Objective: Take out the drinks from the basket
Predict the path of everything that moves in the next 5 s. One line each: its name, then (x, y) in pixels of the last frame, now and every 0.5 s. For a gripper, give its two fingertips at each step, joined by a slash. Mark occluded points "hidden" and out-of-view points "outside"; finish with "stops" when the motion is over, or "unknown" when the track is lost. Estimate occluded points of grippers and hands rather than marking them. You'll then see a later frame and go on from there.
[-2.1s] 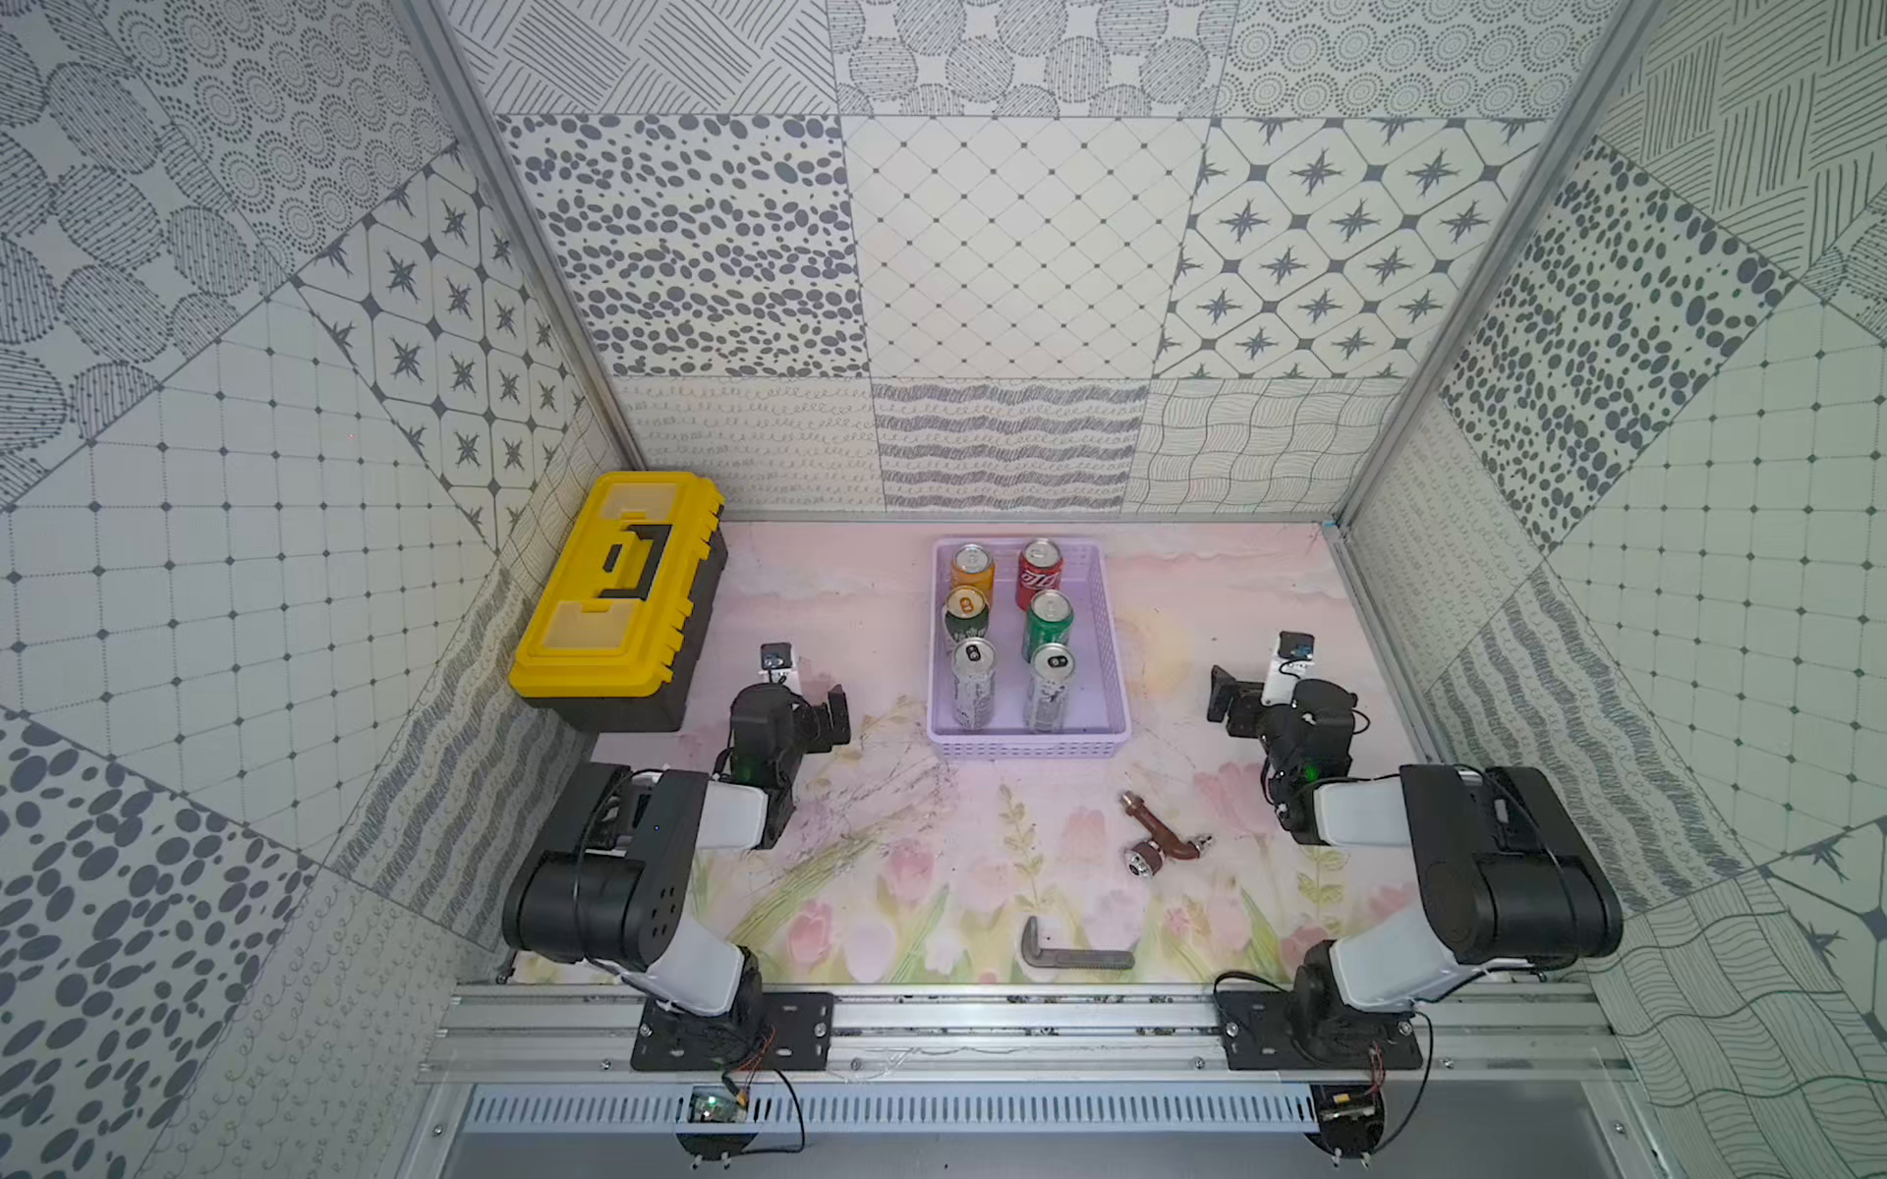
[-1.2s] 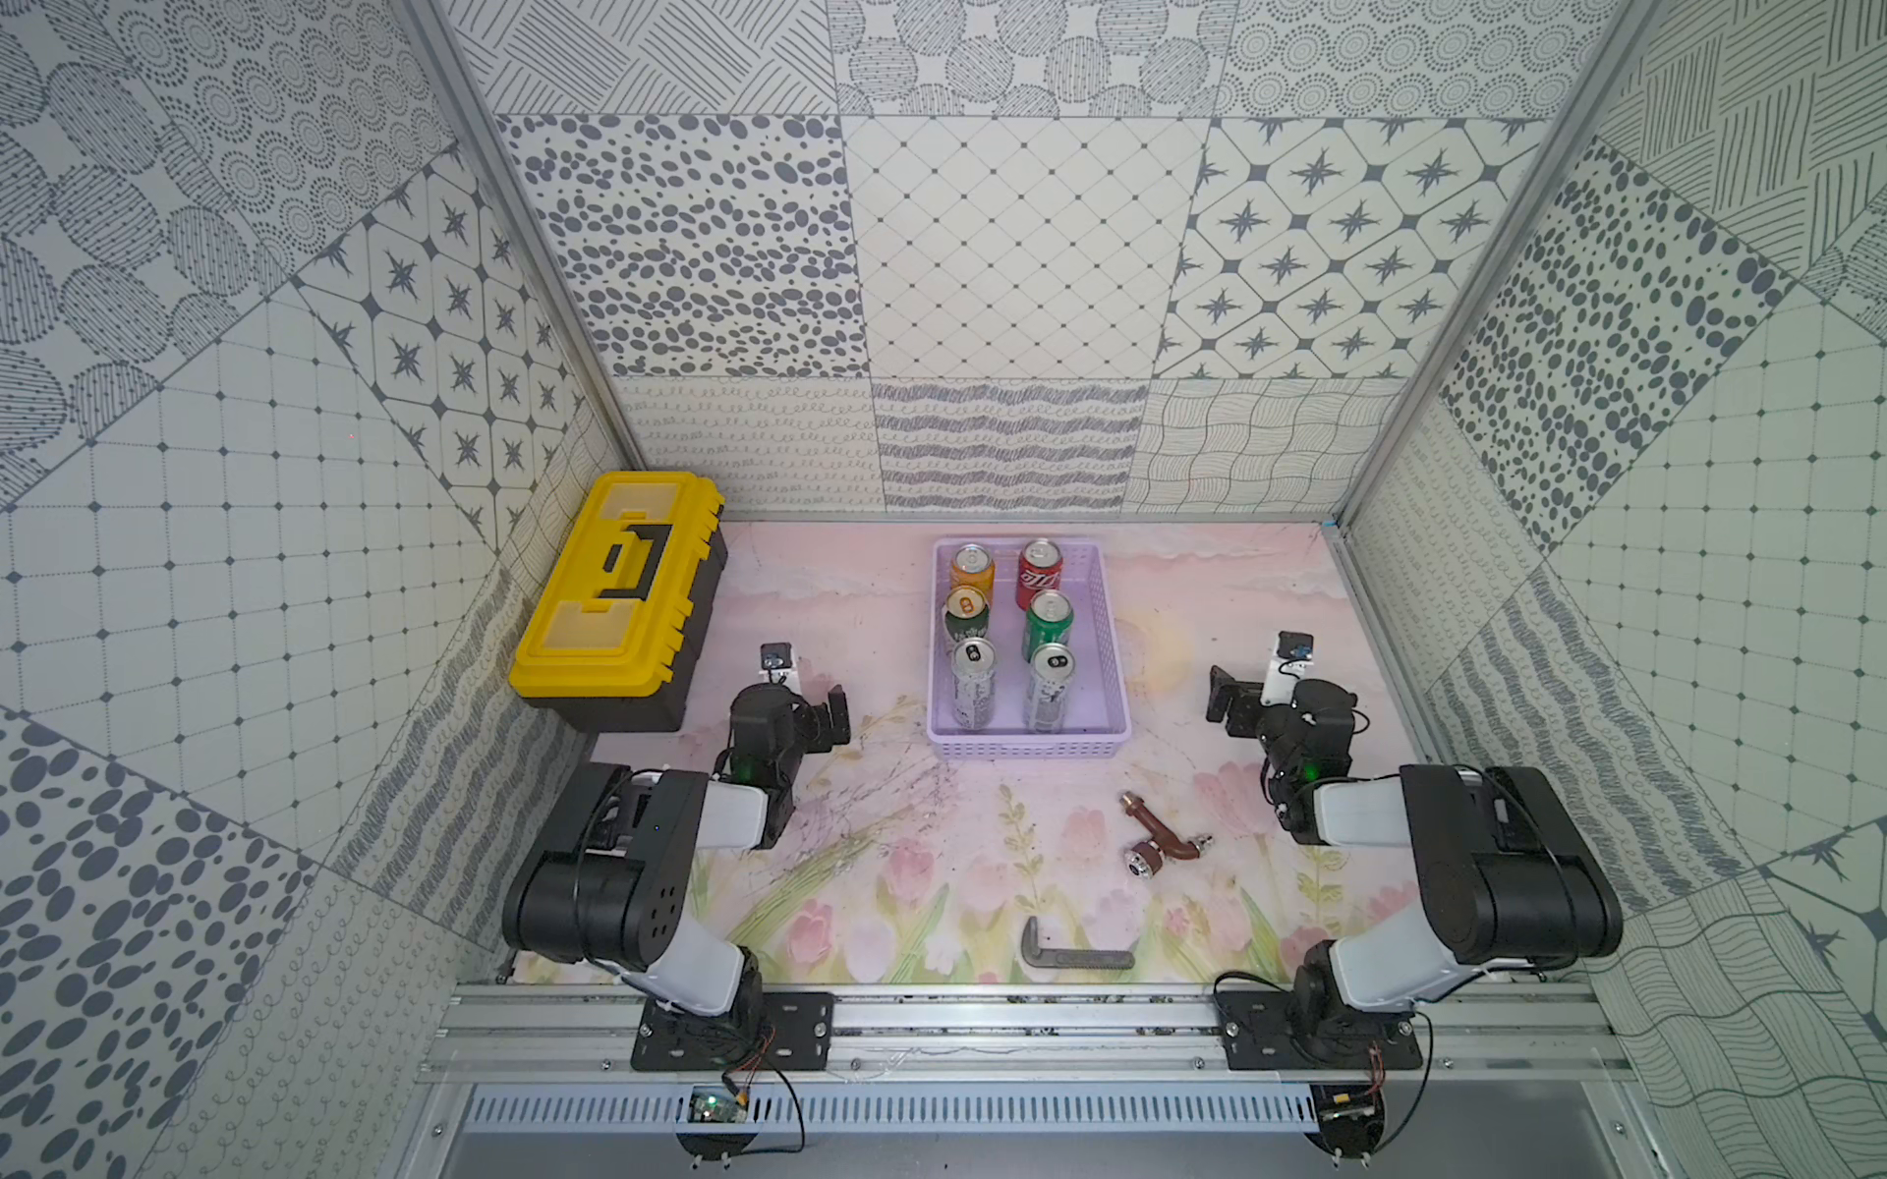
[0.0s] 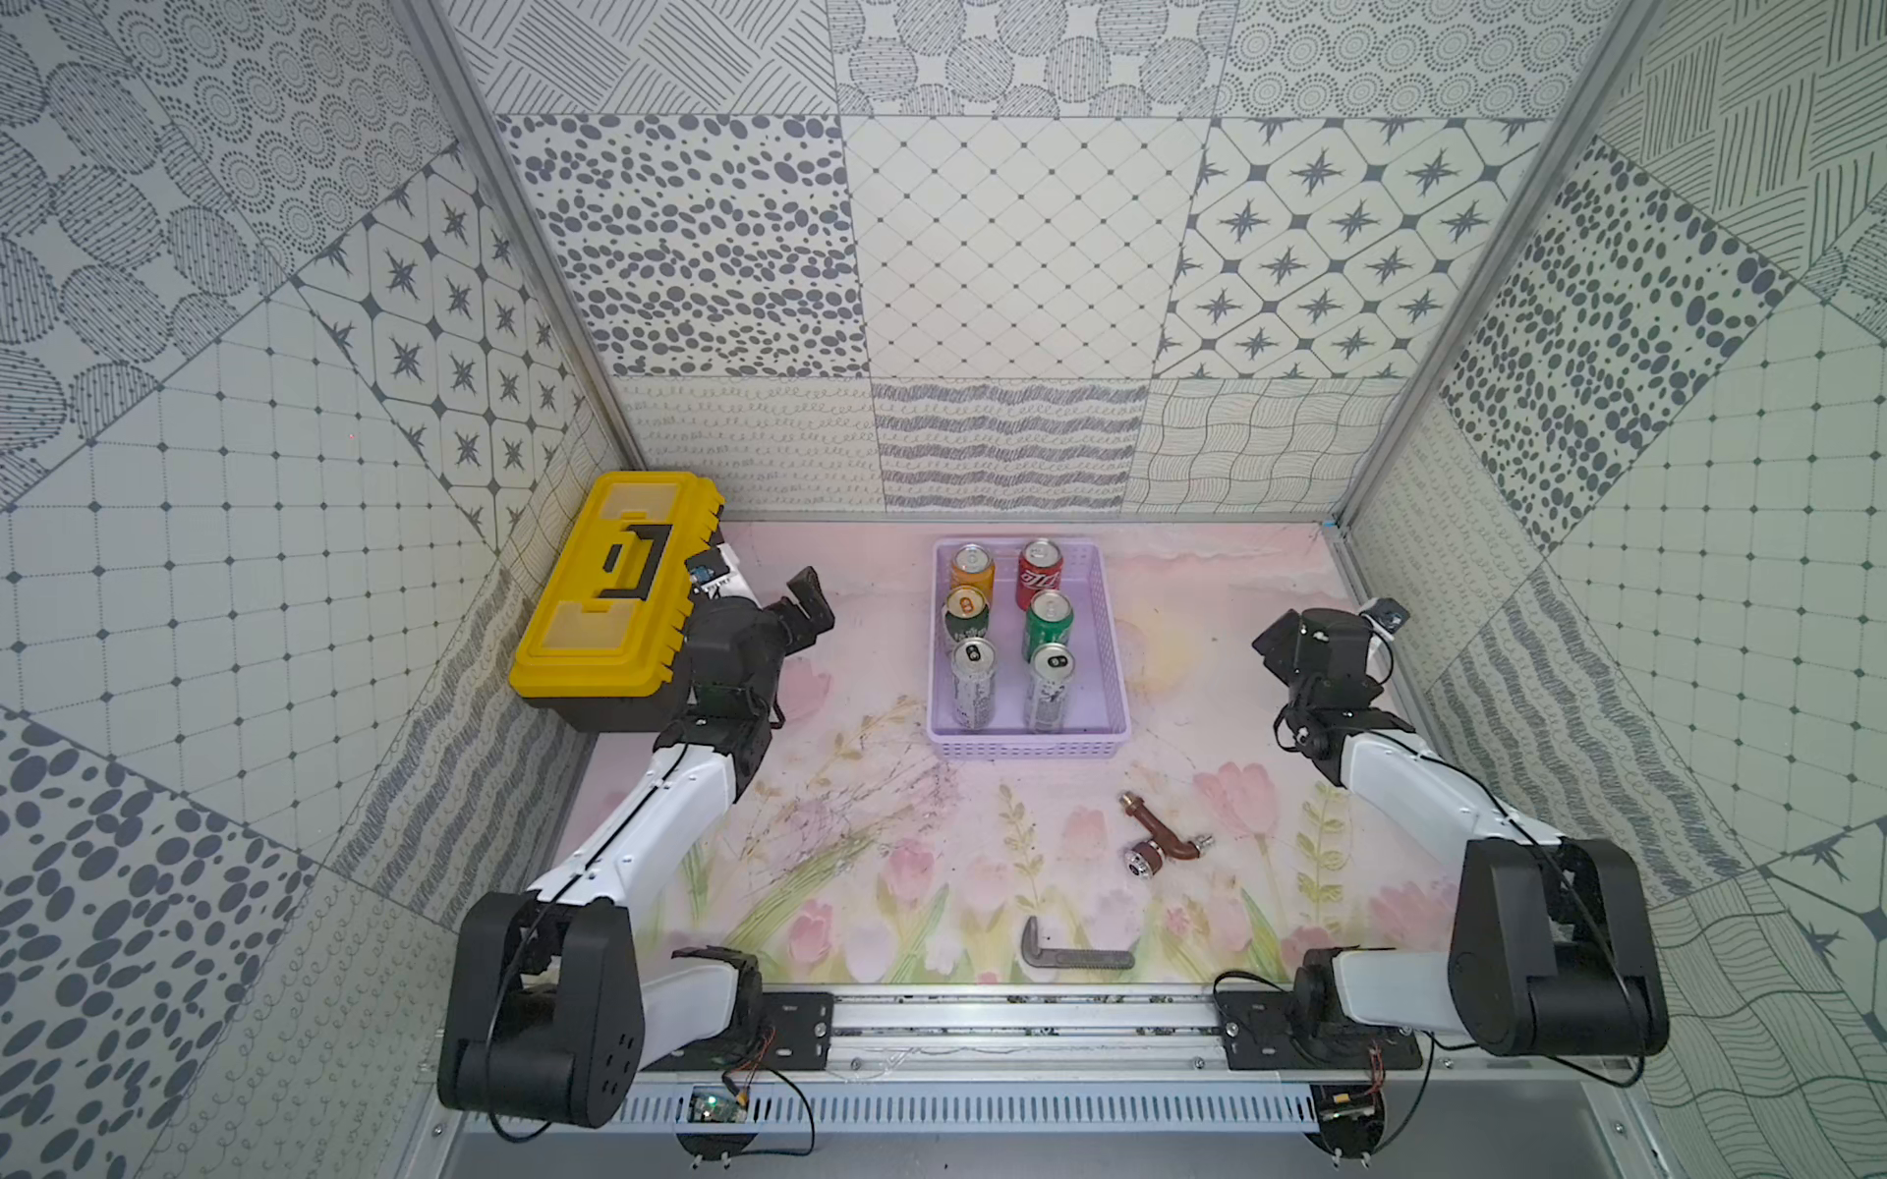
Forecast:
purple plastic basket: (1026, 648) (1026, 648) (1026, 648) (1026, 648) (1026, 648) (1027, 648) (1029, 651) (1029, 660) (1026, 696) stops
orange soda can: (973, 578) (973, 578) (973, 578) (973, 578) (973, 578) (973, 578) (973, 580) (973, 589) (973, 619) stops
red cola can: (1038, 575) (1038, 575) (1038, 575) (1038, 575) (1038, 575) (1038, 575) (1038, 577) (1038, 587) (1041, 616) stops
bright green soda can: (1047, 628) (1047, 628) (1047, 628) (1047, 628) (1047, 628) (1047, 628) (1047, 630) (1050, 640) (1050, 672) stops
dark green can with gold top: (967, 625) (967, 625) (967, 625) (967, 625) (967, 625) (967, 625) (967, 627) (967, 637) (967, 669) stops
tall silver can: (976, 684) (976, 684) (976, 684) (976, 684) (976, 684) (976, 684) (977, 686) (979, 696) (973, 734) stops
tall silver can: (1050, 687) (1050, 687) (1050, 687) (1050, 687) (1050, 687) (1050, 687) (1050, 689) (1050, 699) (1050, 740) stops
robot's left gripper: (746, 602)/(811, 573) (797, 618)/(836, 570) (902, 649)/(940, 617) (919, 674)/(955, 653) (913, 672)/(946, 655) (914, 672)/(942, 661) (932, 667)/(935, 666) (933, 681)/(937, 680) (927, 716)/(930, 715) (925, 728)/(936, 724) (875, 698)/(948, 673)
robot's right gripper: (1281, 621)/(1337, 671) (1233, 595)/(1289, 638) (1137, 642)/(1194, 657) (1124, 647)/(1178, 656) (1105, 649)/(1153, 655) (1105, 645)/(1148, 650) (1110, 653)/(1125, 656) (1111, 667)/(1116, 667) (1110, 707)/(1115, 707) (1112, 709)/(1129, 712) (1090, 661)/(1139, 663)

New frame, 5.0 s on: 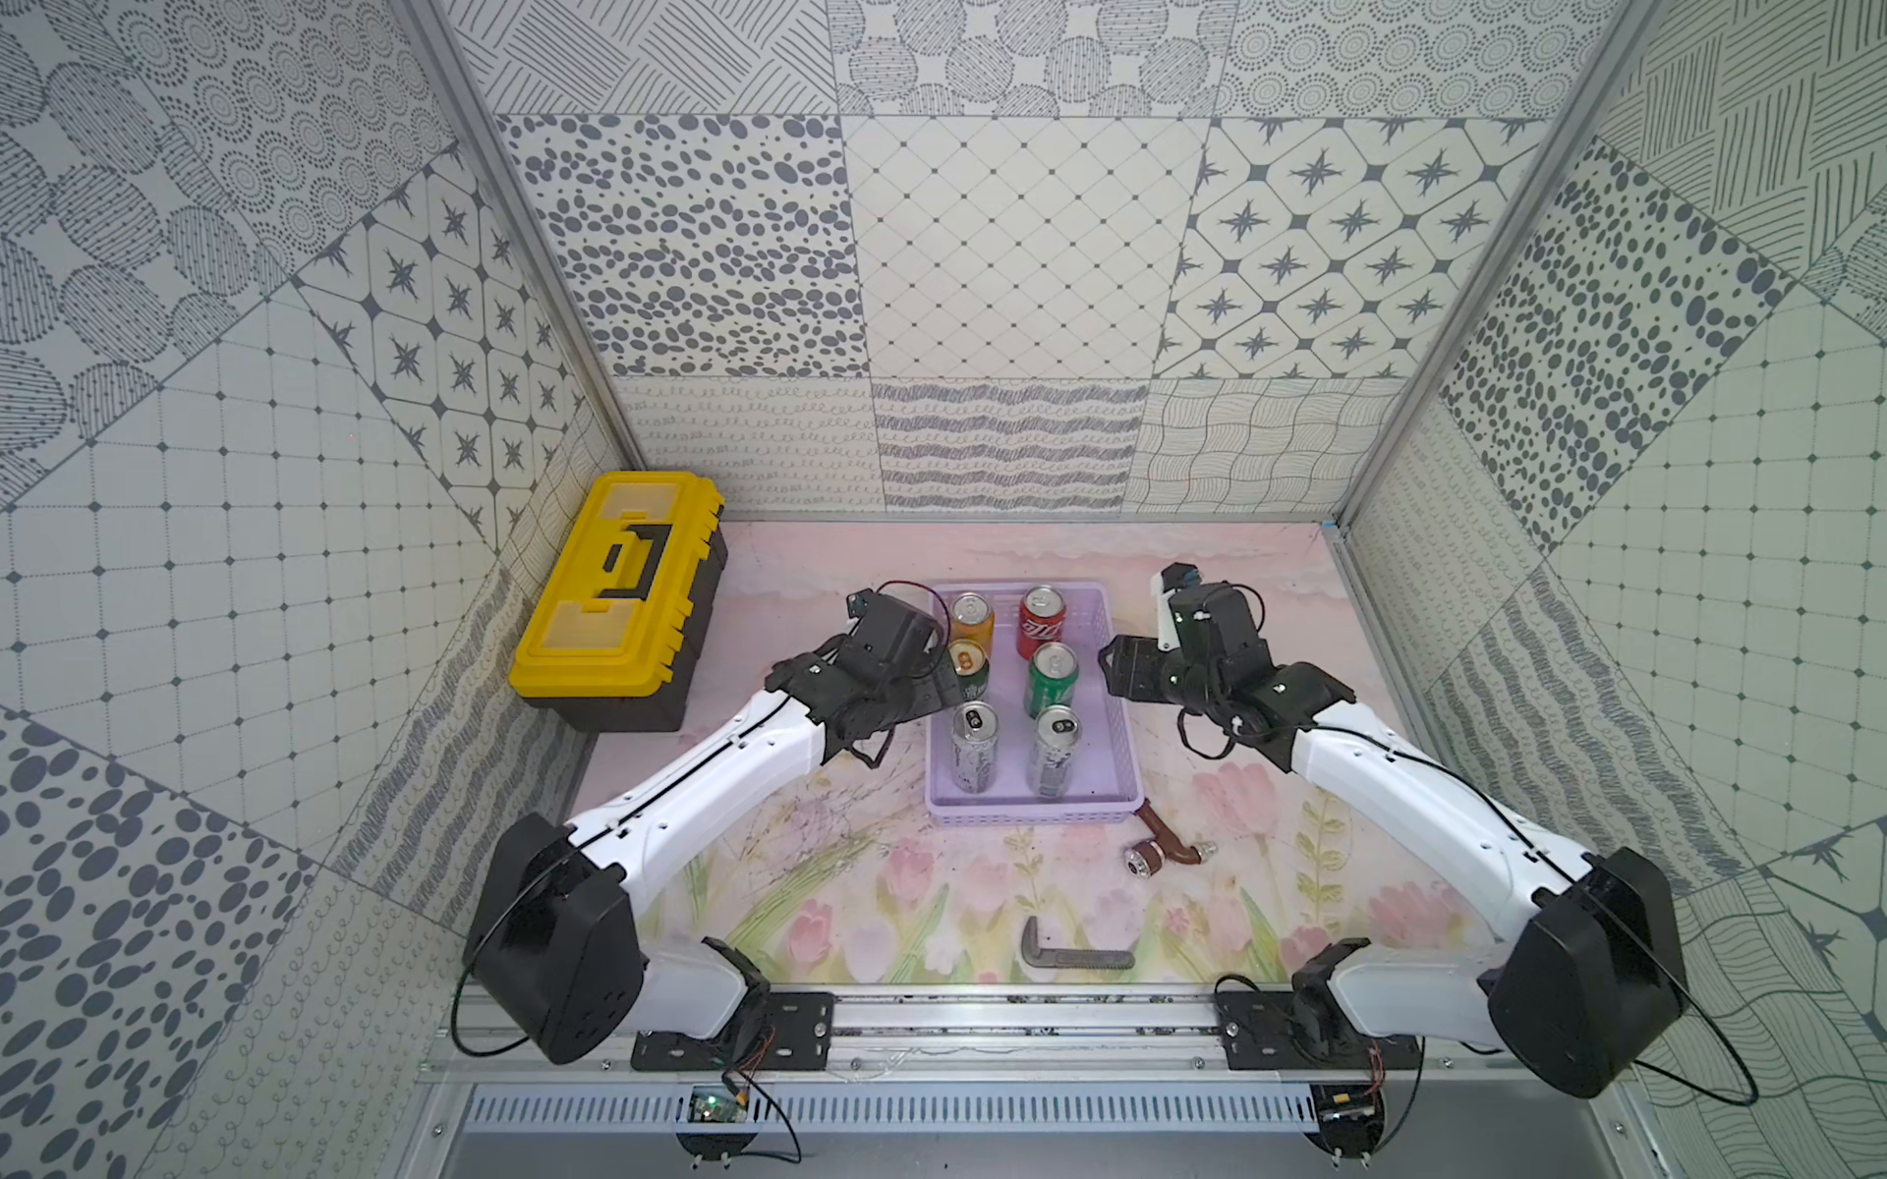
tall silver can: (1053, 749) (1053, 749) (1053, 749) (1053, 749) (1065, 728) (1104, 667) (1163, 600) (1144, 622) stops
robot's left gripper: (877, 702)/(949, 677) (854, 693)/(928, 666) (847, 707)/(921, 679) (848, 715)/(922, 688) (851, 719)/(924, 693) (850, 720)/(924, 693) (854, 721)/(927, 694) (859, 722)/(932, 695) (863, 723)/(935, 697) (880, 725)/(952, 703) (922, 725)/(997, 721)
robot's right gripper: (1096, 658)/(1145, 662) (1031, 717)/(1084, 695) (1023, 732)/(1077, 709) (1024, 742)/(1072, 721) (1036, 745)/(1076, 727) (1094, 641)/(1140, 637) (1152, 574)/(1196, 582) (1128, 593)/(1170, 599) (1120, 587)/(1172, 596) (1125, 544)/(1182, 554) (1110, 584)/(1172, 587)

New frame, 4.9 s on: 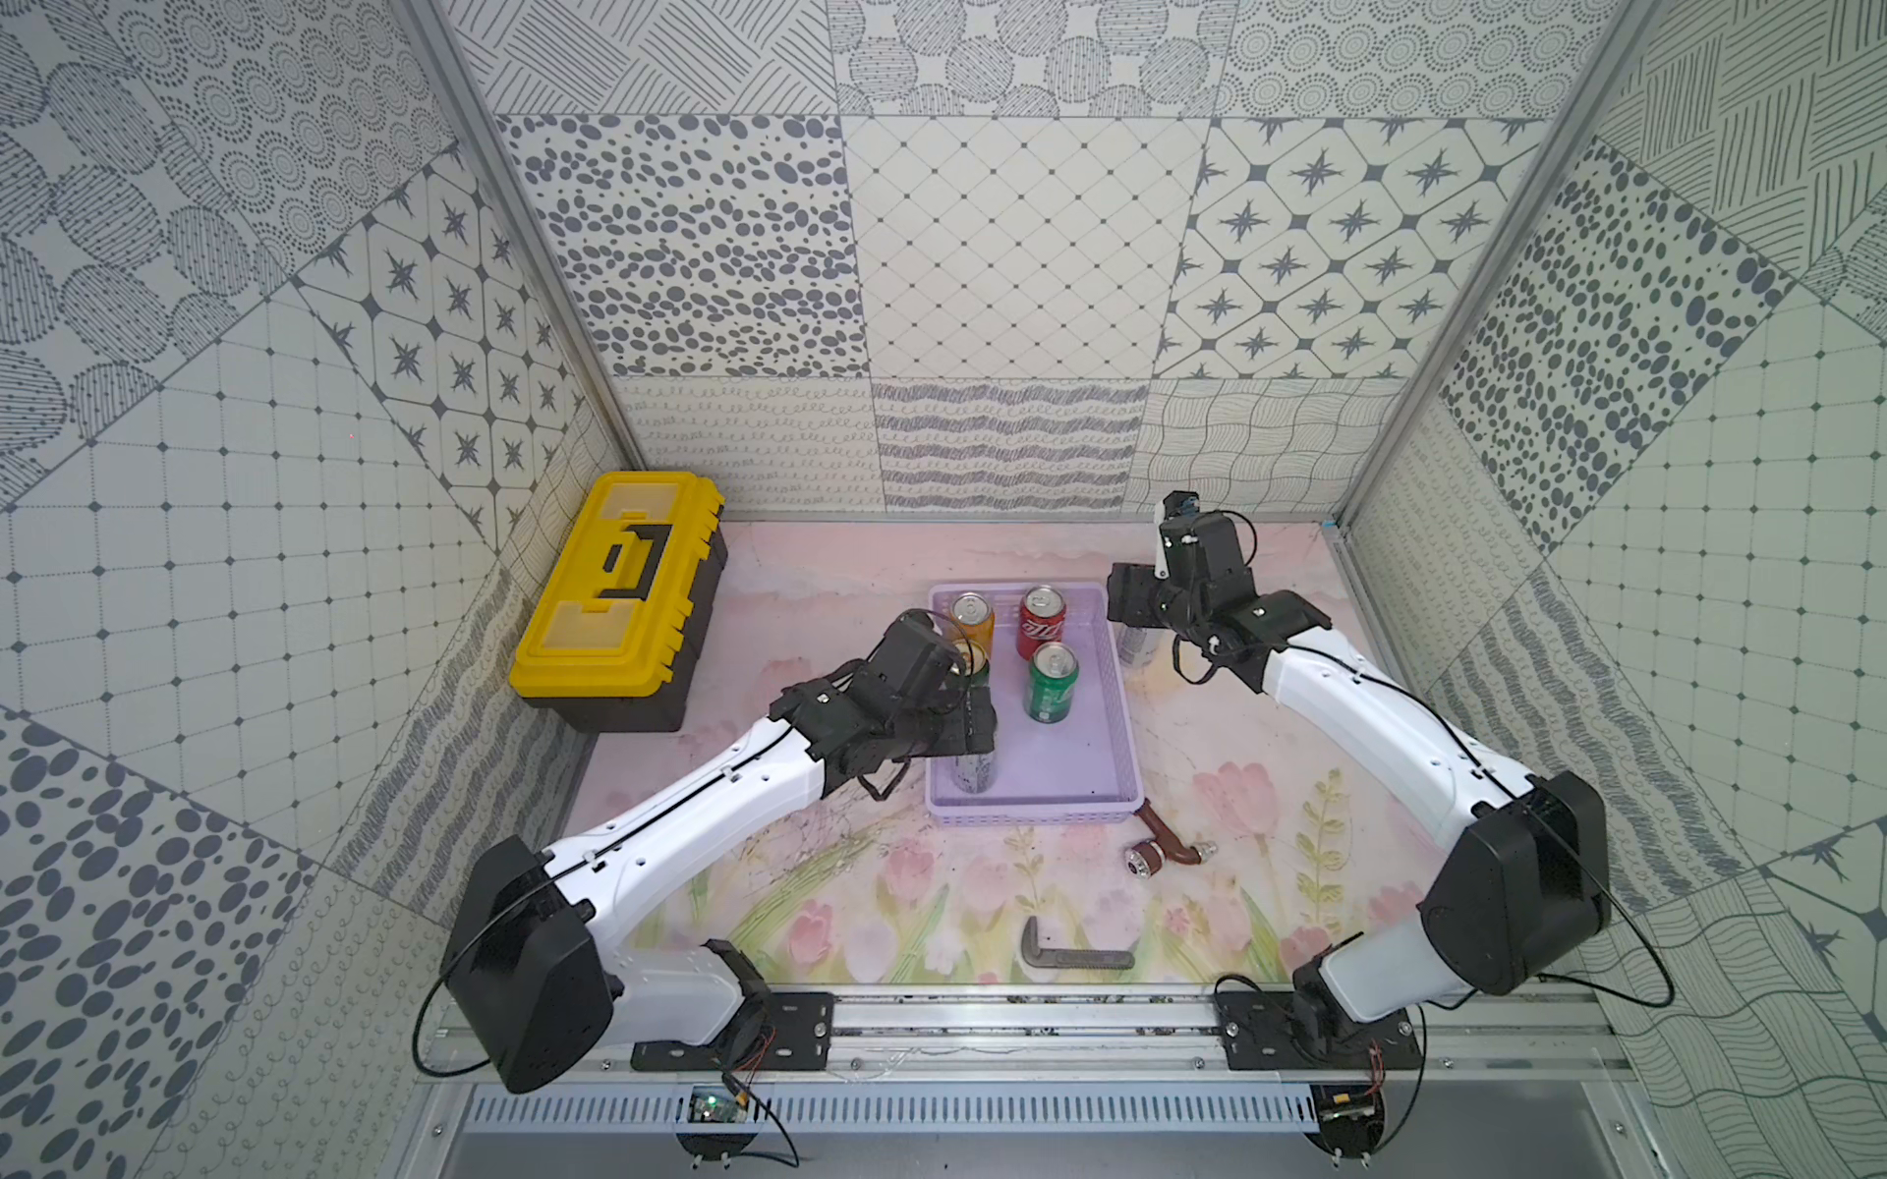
tall silver can: (973, 746) (973, 746) (972, 746) (965, 734) (937, 663) (887, 622) (893, 622) (893, 622) (893, 622) hidden hidden
robot's left gripper: (917, 724)/(992, 718) (946, 720)/(1012, 724) (953, 726)/(1007, 732) (949, 718)/(996, 722) (906, 637)/(954, 634) (868, 606)/(912, 597) (874, 605)/(915, 597) (872, 607)/(921, 595) (855, 597)/(924, 574) (872, 658)/(943, 636) (877, 686)/(948, 664)
robot's right gripper: (1110, 581)/(1171, 585) (1127, 588)/(1192, 592) (1128, 589)/(1193, 593) (1130, 592)/(1195, 596) (1130, 596)/(1195, 599) (1137, 593)/(1203, 598) (1136, 594)/(1202, 598) (1127, 597)/(1193, 601) (1092, 607)/(1162, 607) (1028, 657)/(1091, 646) (1027, 668)/(1081, 658)

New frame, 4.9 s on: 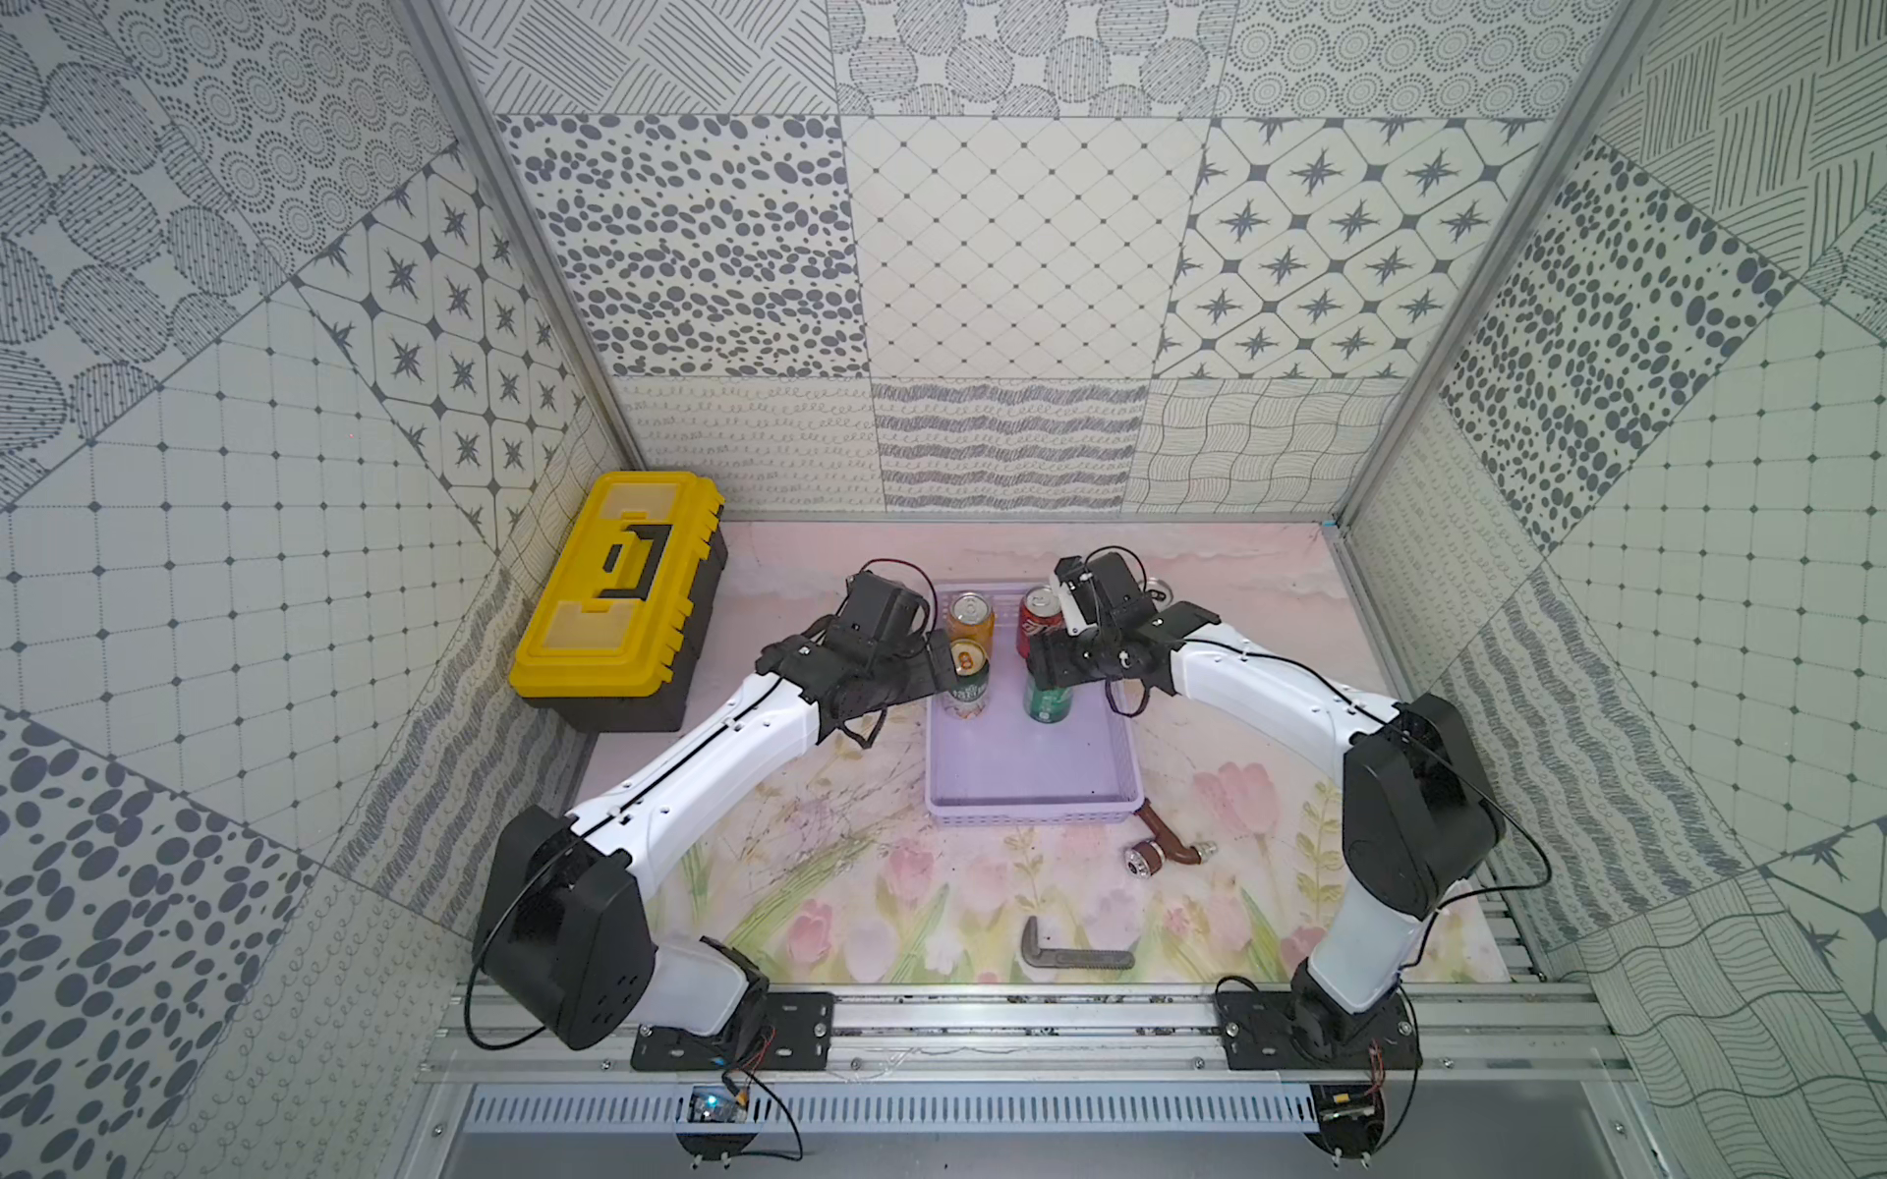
bright green soda can: (1053, 681) (1053, 681) (1055, 679) (1094, 648) (1185, 684) (1165, 690) stops
robot's left gripper: (877, 684)/(948, 662) (877, 694)/(948, 672) (877, 694)/(948, 673) (877, 690)/(949, 669) (877, 691)/(949, 670) (877, 691)/(949, 670) (878, 693)/(950, 672) (890, 685)/(962, 667) (935, 675)/(1006, 668) stops
robot's right gripper: (1027, 665)/(1084, 654) (1023, 678)/(1072, 668) (1024, 683)/(1070, 673) (1078, 639)/(1131, 631) (1165, 667)/(1219, 675) (1137, 683)/(1189, 688) (1129, 671)/(1187, 677) (1133, 637)/(1196, 648) stops

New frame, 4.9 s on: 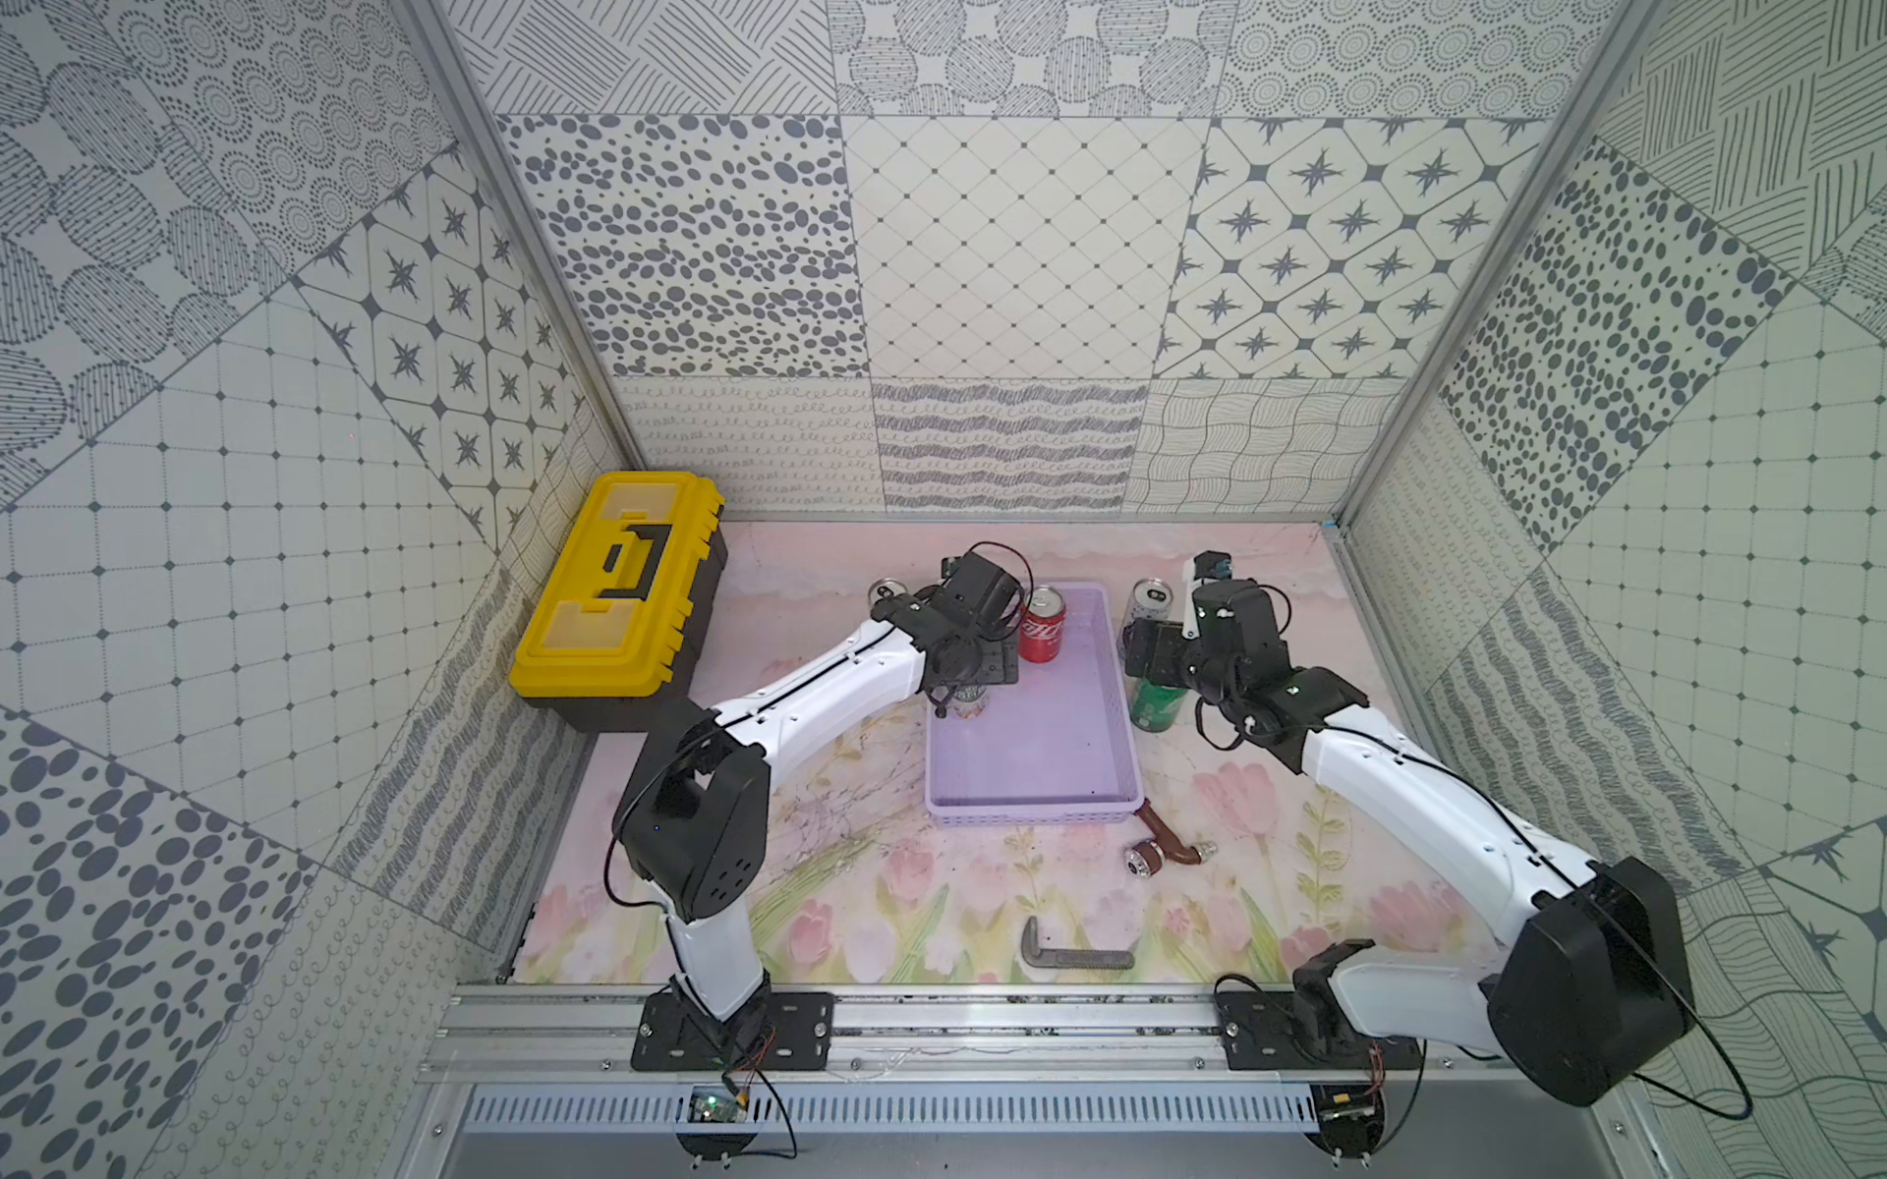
dark green can with gold top: (967, 678) (967, 678) (967, 678) (961, 667) (921, 666) (877, 689) (884, 690) (887, 687) (887, 687) (887, 687) hidden
robot's left gripper: (939, 663)/(1004, 660) (942, 667)/(1001, 666) (943, 673)/(993, 673) (939, 660)/(991, 660) (891, 646)/(948, 643) (838, 694)/(892, 685) (852, 688)/(902, 678) (854, 685)/(907, 673) (845, 677)/(916, 656) (855, 697)/(927, 674) (857, 700)/(929, 677)
robot's right gripper: (1124, 633)/(1187, 640) (1124, 635)/(1187, 643) (1124, 634)/(1187, 642) (1123, 635)/(1187, 643) (1123, 634)/(1187, 642) (1123, 634)/(1187, 642) (1123, 634)/(1187, 642) (1124, 633)/(1188, 642) (1123, 634)/(1187, 643) (1084, 632)/(1144, 637) (1031, 599)/(1090, 602)

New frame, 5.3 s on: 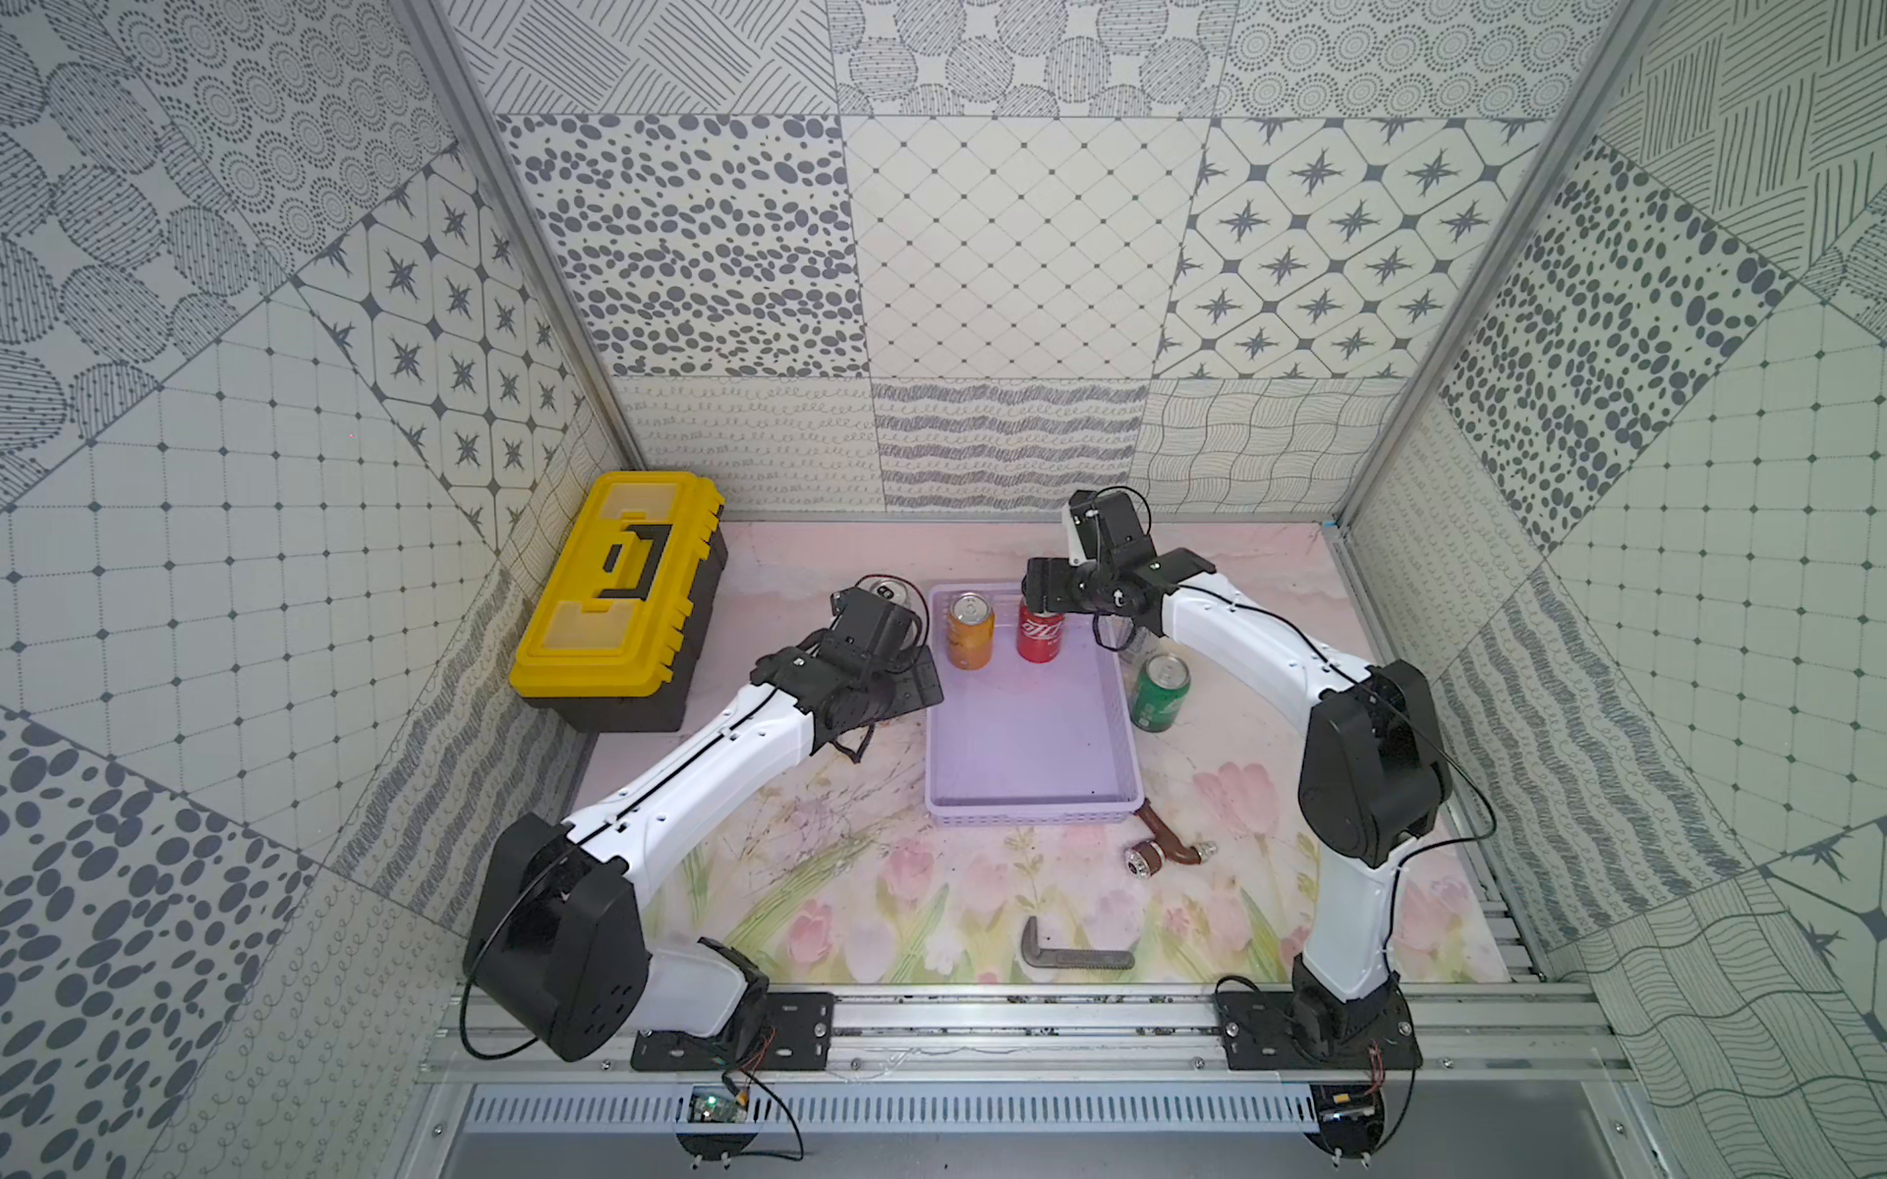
red cola can: (1041, 622) (1041, 622) (1041, 622) (1040, 627) (1040, 653) (1061, 671) (1081, 675) (1121, 707) (1168, 730) (1170, 753) (1171, 758)
robot's right gripper: (1022, 586)/(1080, 588) (1018, 601)/(1072, 601) (1015, 615)/(1064, 614) (1013, 617)/(1059, 614) (1020, 641)/(1067, 634) (1040, 660)/(1088, 653) (1061, 663)/(1110, 655) (1104, 695)/(1157, 689) (1156, 718)/(1212, 719) (1149, 744)/(1202, 747) (1146, 742)/(1202, 748)

